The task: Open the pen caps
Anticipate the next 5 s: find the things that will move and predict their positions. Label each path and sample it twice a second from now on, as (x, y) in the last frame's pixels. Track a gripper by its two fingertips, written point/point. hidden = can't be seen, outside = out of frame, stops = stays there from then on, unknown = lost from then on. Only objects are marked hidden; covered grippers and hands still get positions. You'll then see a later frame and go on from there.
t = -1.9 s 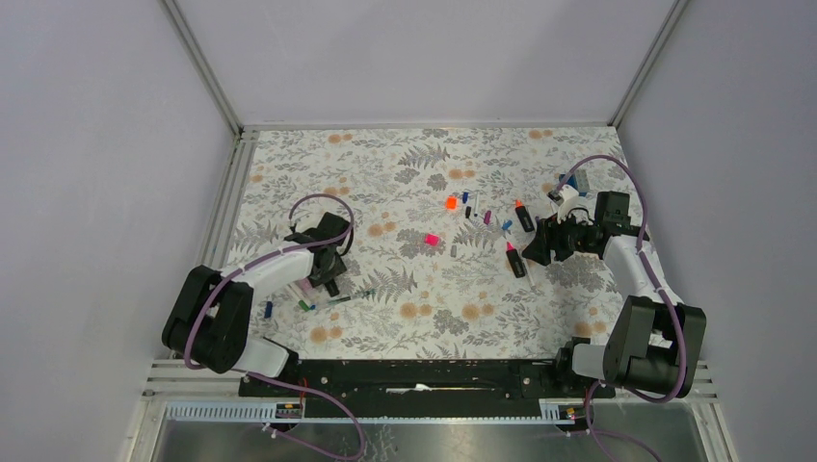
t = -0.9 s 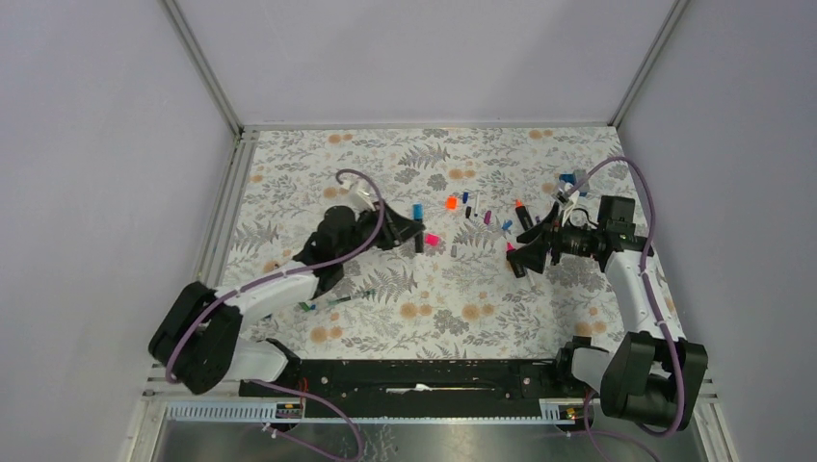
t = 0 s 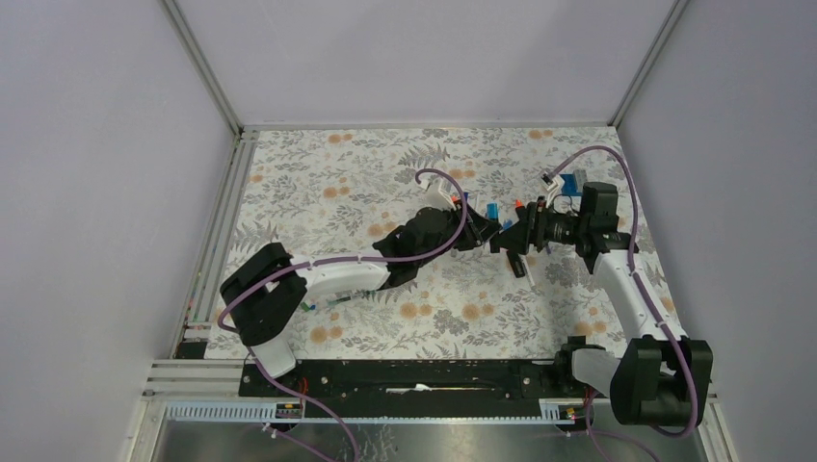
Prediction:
black highlighter with blue tip: (494, 236) (494, 235) (494, 242) (495, 260) stops
light blue highlighter cap: (493, 211) (490, 211) (489, 219) (490, 238) (492, 238) (494, 237) (493, 239) stops
robot's left gripper: (492, 226)/(499, 225) (492, 226)/(499, 225) (458, 208)/(480, 213) (446, 206)/(458, 220) (449, 206)/(459, 221) (450, 205)/(459, 220) (449, 206)/(458, 222) (447, 207)/(456, 224) (447, 207)/(455, 224) (447, 210)/(455, 228) (436, 210)/(446, 229)
robot's right gripper: (491, 240)/(500, 234) (488, 241)/(489, 240) (490, 249)/(491, 247) (490, 267)/(491, 266) stops

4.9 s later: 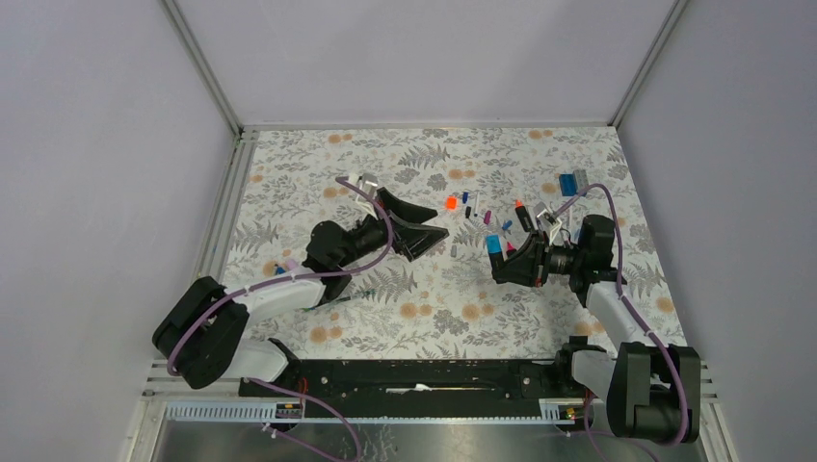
black highlighter with blue tip: (498, 265) (499, 267) (499, 267) (499, 267) (499, 267) (501, 254) (501, 240) (507, 241) (525, 246) (544, 249) (543, 259)
light blue highlighter cap: (493, 244) (494, 245) (494, 245) (494, 245) (495, 244) (500, 231) (501, 217) (455, 143) (424, 93) hidden hidden
robot's left gripper: (437, 211)/(447, 229) (427, 212)/(433, 224) (457, 225)/(467, 243) (480, 233)/(492, 250) (502, 242)/(505, 249) (505, 234)/(507, 236) (504, 211)/(506, 213) (438, 69)/(440, 71) (437, 165)/(439, 166) (468, 239)/(472, 240) (469, 249)/(473, 250)
robot's right gripper: (493, 273)/(493, 271) (494, 274)/(493, 272) (494, 274)/(494, 272) (494, 274)/(493, 272) (494, 274)/(493, 272) (495, 269)/(495, 267) (494, 248)/(494, 245) (490, 272)/(490, 270) (528, 241)/(530, 240) (542, 260)/(545, 259) (541, 270)/(545, 270)

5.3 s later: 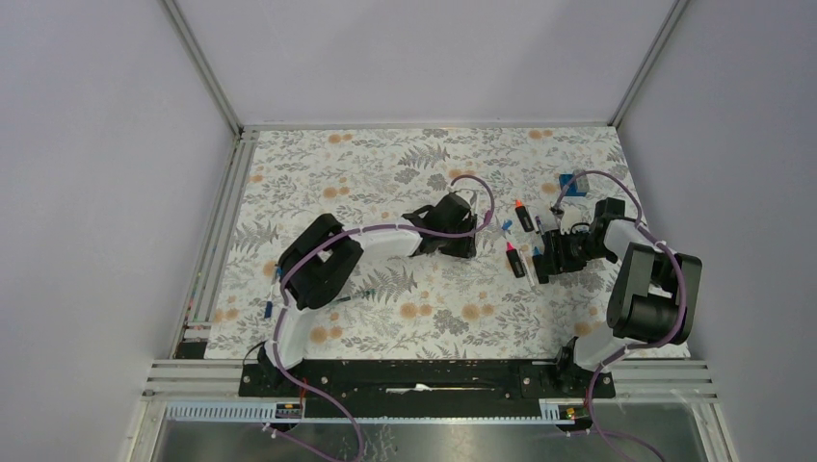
pale pink highlighter: hidden hidden hidden hidden (304, 281) (307, 279) (326, 265) (383, 246) (468, 234) (492, 232) (488, 236)
pale pink highlighter cap: hidden hidden hidden hidden hidden hidden hidden (378, 224) (468, 212) (491, 211) (483, 215)
robot's left gripper: (464, 250)/(474, 252) (441, 221)/(459, 225) (351, 245)/(386, 238) (308, 273)/(333, 256) (295, 280)/(314, 268) (300, 281)/(314, 272) (313, 268)/(319, 265) (377, 237)/(382, 235) (480, 230)/(484, 229) (496, 232)/(501, 230) (480, 231)/(500, 229)
robot's right gripper: (537, 273)/(548, 271) (537, 263)/(552, 258) (532, 259)/(547, 252) (530, 259)/(545, 252) (530, 260)/(545, 253) (530, 260)/(545, 253) (530, 260)/(545, 252) (521, 255)/(533, 244) (493, 257)/(500, 242) (490, 247)/(495, 242) (489, 245)/(490, 245)

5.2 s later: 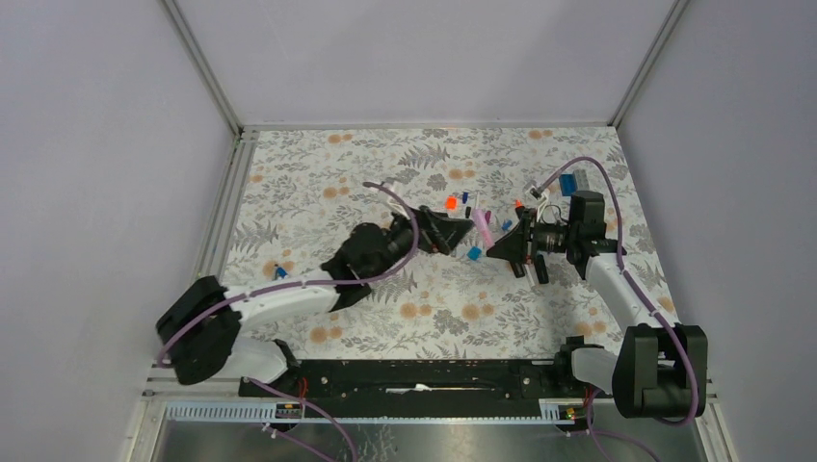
pale pink highlighter: (485, 237) (484, 245) (483, 249) (486, 251) (488, 251) (488, 252) (513, 248) (560, 241) (562, 255) (559, 264) (557, 268)
pale pink highlighter cap: (479, 217) (476, 225) (475, 230) (480, 231) (483, 231) (455, 183) (406, 101) hidden hidden hidden (489, 259)
robot's left gripper: (448, 214)/(472, 221) (458, 217)/(472, 234) (484, 234)/(487, 240) (489, 237)/(489, 240) (493, 240)/(494, 242) (468, 174)/(469, 176) (425, 136)/(427, 139) (473, 230)/(476, 232) (488, 252)/(492, 254) (485, 254)/(492, 257) (479, 252)/(491, 257)
robot's right gripper: (487, 251)/(487, 250) (483, 264)/(483, 263) (483, 266)/(483, 264) (485, 269)/(482, 263) (483, 269)/(481, 265) (481, 266)/(480, 264) (505, 245)/(506, 244) (558, 255)/(562, 255) (563, 266)/(566, 266) (560, 270)/(567, 270) (556, 267)/(570, 266)

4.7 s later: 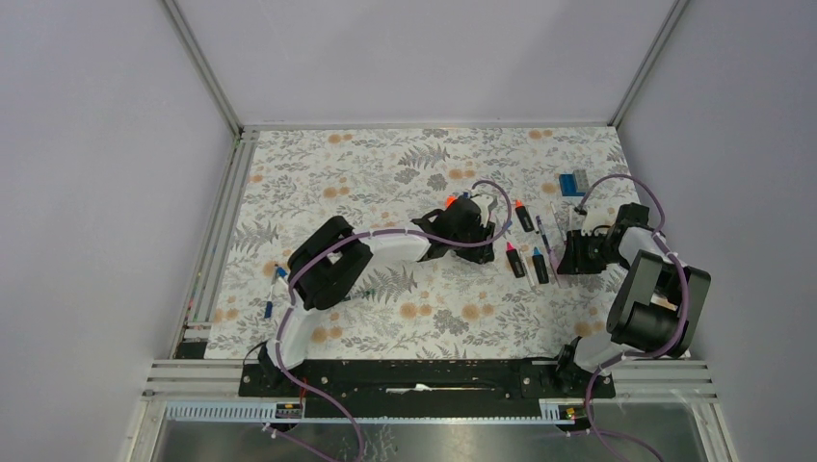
thin white marker: (297, 291) (297, 291) (297, 291) hidden (297, 291) (297, 291) (297, 291) (297, 291) (299, 291) (302, 287) (319, 260)
small blue marker cap: (281, 272) hidden hidden hidden hidden hidden hidden hidden hidden hidden (315, 230)
robot's left gripper: (484, 254)/(493, 258) (466, 238)/(481, 245) (374, 257)/(409, 261) (336, 277)/(370, 265) (318, 279)/(352, 264) (301, 282)/(334, 263) (286, 284)/(316, 264) (286, 287)/(303, 273) (293, 288)/(305, 278) (302, 286)/(306, 282) (314, 263)/(317, 261)
robot's right gripper: (558, 271)/(568, 270) (554, 260)/(570, 258) (545, 253)/(562, 247) (541, 253)/(558, 247) (541, 254)/(557, 248) stops

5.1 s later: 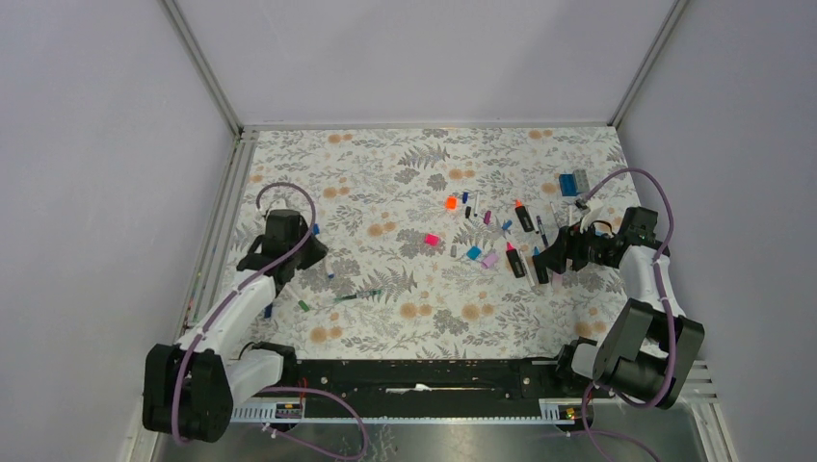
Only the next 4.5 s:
thin white marker: (323, 254) (418, 232) (485, 220) (499, 226) (499, 231) (499, 237) (499, 238) (498, 236) (487, 251) (521, 234)
small blue marker cap: (315, 230) (417, 202) (488, 187) (501, 192) (499, 198) (497, 203) (497, 204) (497, 203) (446, 104) (430, 145)
robot's left gripper: (323, 251)/(326, 249) (433, 218)/(435, 217) (491, 215)/(493, 215) (503, 217)/(505, 218) (480, 201)/(499, 209) (485, 194)/(502, 206) (500, 206)/(507, 209) (501, 203)/(503, 204) (453, 98)/(455, 98) (438, 147)/(440, 148)
robot's right gripper: (535, 258)/(548, 250) (503, 249)/(507, 239) (494, 241)/(495, 234) (490, 235)/(490, 234) (489, 247)/(489, 245) (489, 251)/(489, 250) (489, 252)/(489, 251) (488, 251)/(488, 250) (478, 269)/(478, 268) (512, 245)/(513, 244)

